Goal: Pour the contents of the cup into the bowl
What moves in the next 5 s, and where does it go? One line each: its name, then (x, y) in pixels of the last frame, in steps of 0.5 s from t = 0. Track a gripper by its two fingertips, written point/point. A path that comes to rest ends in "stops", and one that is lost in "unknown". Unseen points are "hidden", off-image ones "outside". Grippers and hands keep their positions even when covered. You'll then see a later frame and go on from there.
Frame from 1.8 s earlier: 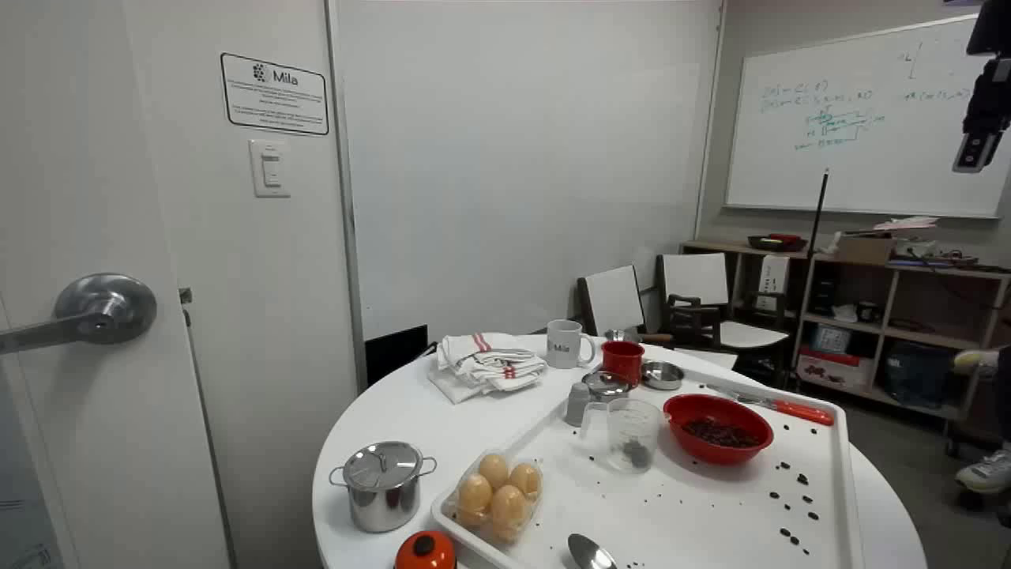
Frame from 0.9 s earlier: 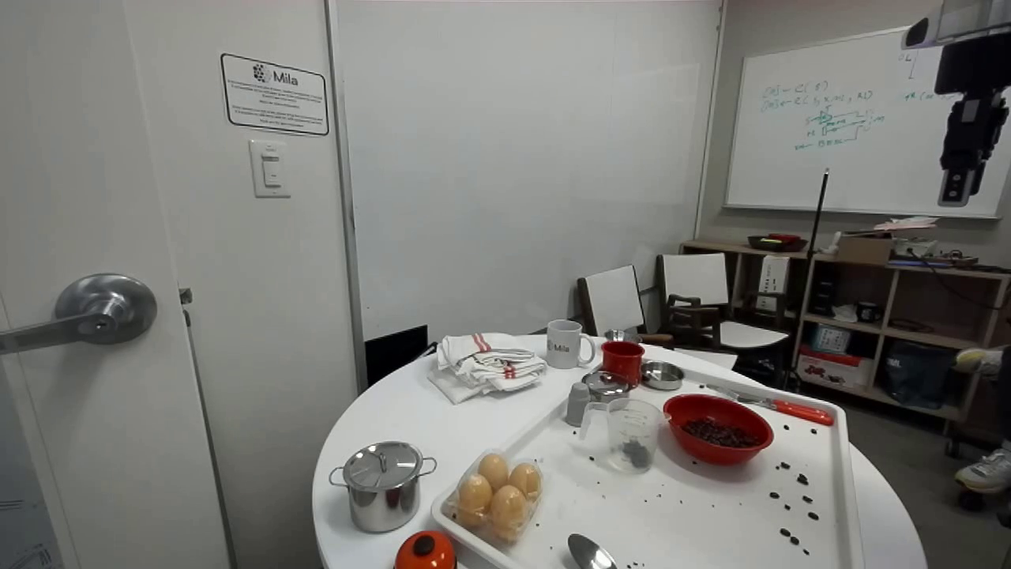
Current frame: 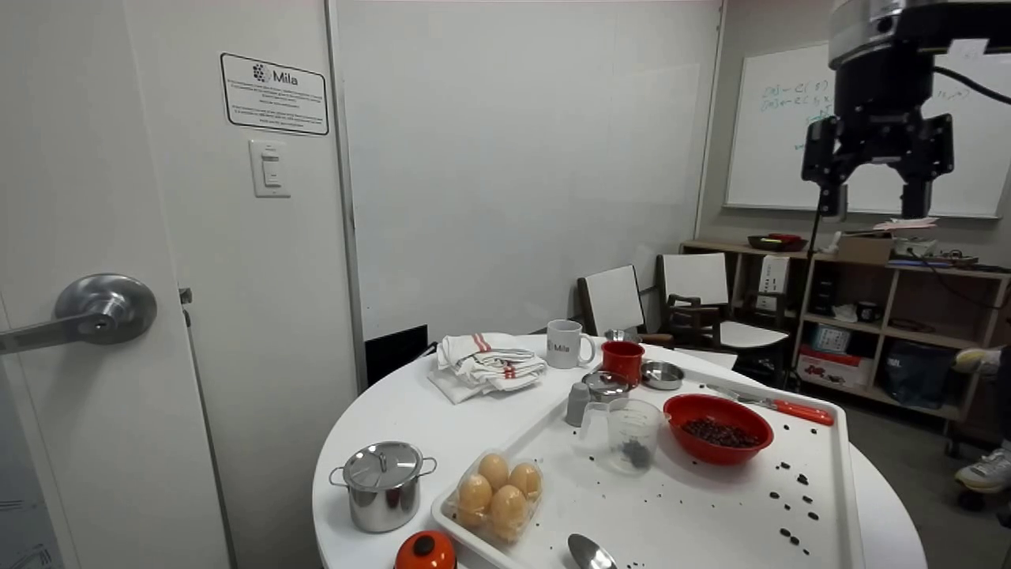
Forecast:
gripper: (905, 220)/(831, 224) (808, 230)/(726, 227) (782, 238)/(702, 230) (717, 274)/(656, 254) (699, 289)/(647, 266) (686, 310)/(651, 283) (638, 314)/(629, 287) (623, 323)/(620, 294) (634, 339)/(631, 314) (636, 352)/(636, 329) (615, 370)/(615, 344)

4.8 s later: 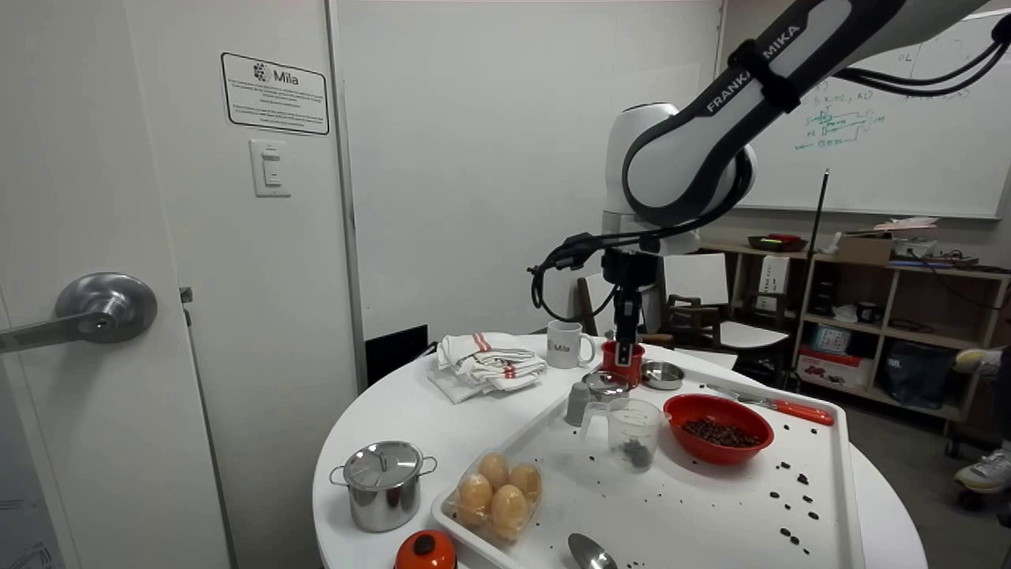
clear plastic measuring cup: (629, 435) (629, 435) (629, 435) (629, 435) (628, 430) (627, 415) (626, 399) (635, 384) (679, 378) (736, 390) (754, 389)
gripper: (623, 365)/(623, 340) (607, 375)/(607, 348) (614, 401)/(612, 371) (611, 414)/(608, 382) (606, 423)/(603, 393) (603, 422)/(602, 410) (600, 411)/(598, 401) (608, 369)/(604, 361) (654, 361)/(648, 354) (718, 369)/(704, 364) (747, 362)/(729, 358)

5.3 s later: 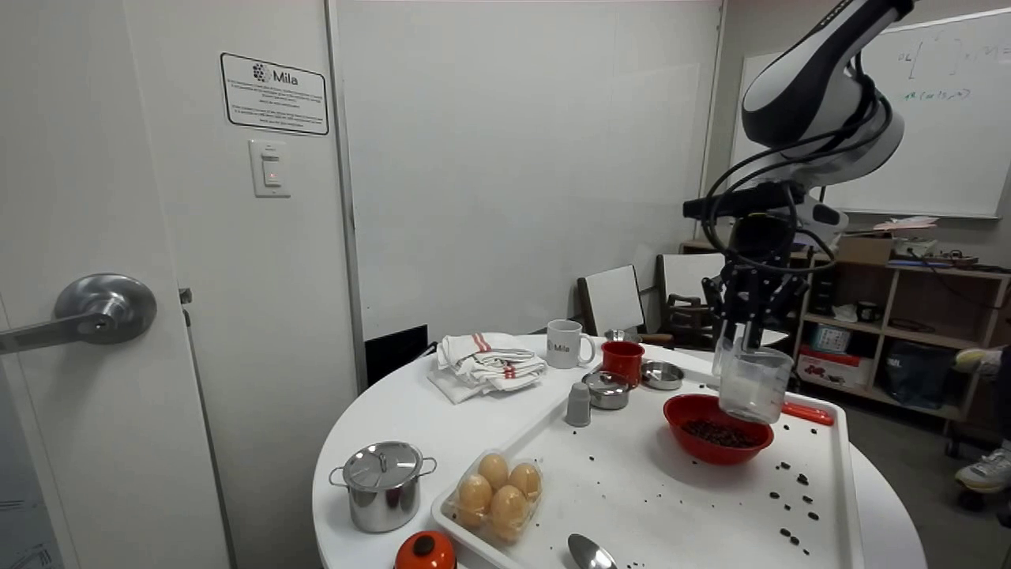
clear plastic measuring cup: (752, 382) (754, 384) (755, 379) (754, 361) (752, 344) (753, 331) (755, 321) (758, 297) (761, 283) (761, 277) (760, 275)
gripper: (747, 354)/(728, 352) (749, 352)/(729, 350) (754, 353)/(734, 353) (731, 333)/(714, 335) (736, 311)/(719, 317) (750, 296)/(730, 304) (754, 288)/(733, 295) (759, 269)/(738, 276) (762, 256)/(741, 263) (761, 251)/(740, 257) (760, 248)/(739, 254)

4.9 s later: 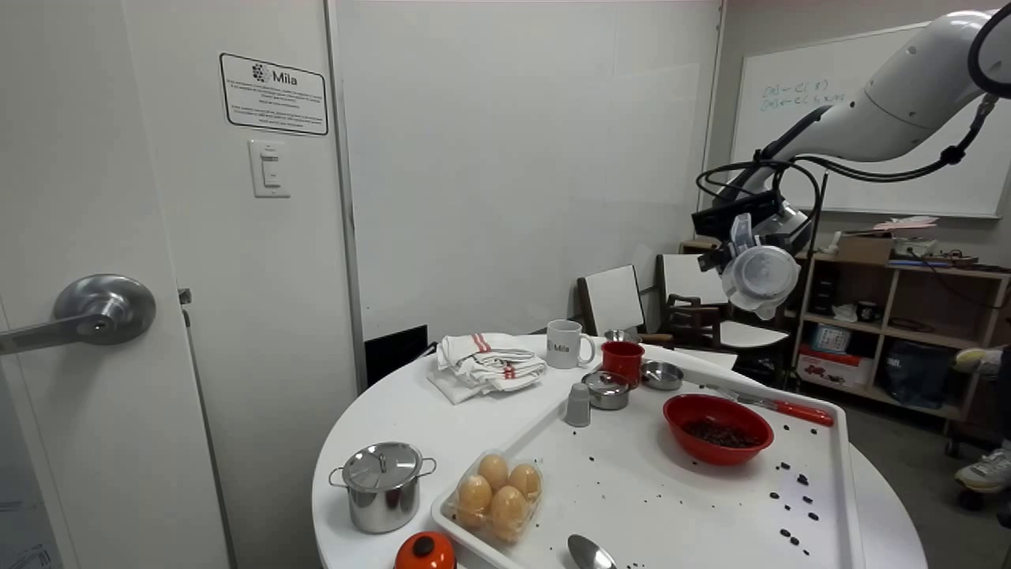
clear plastic measuring cup: (760, 275) (759, 274) (755, 278) (725, 307) (684, 343) (656, 358) (627, 382) (649, 394) (670, 406) (685, 424) (697, 441)
red bowl with dark beans: (717, 428) (717, 428) (717, 428) (717, 428) (717, 428) (717, 428) (717, 428) (724, 428) (736, 429) stops
gripper: (760, 249)/(739, 255) (758, 247)/(738, 252) (757, 248)/(737, 253) (725, 280)/(707, 286) (685, 315)/(668, 319) (656, 327)/(639, 327) (622, 361)/(608, 355) (642, 381)/(630, 373) (661, 394)/(649, 386) (673, 410)/(658, 402) (694, 440)/(677, 431)

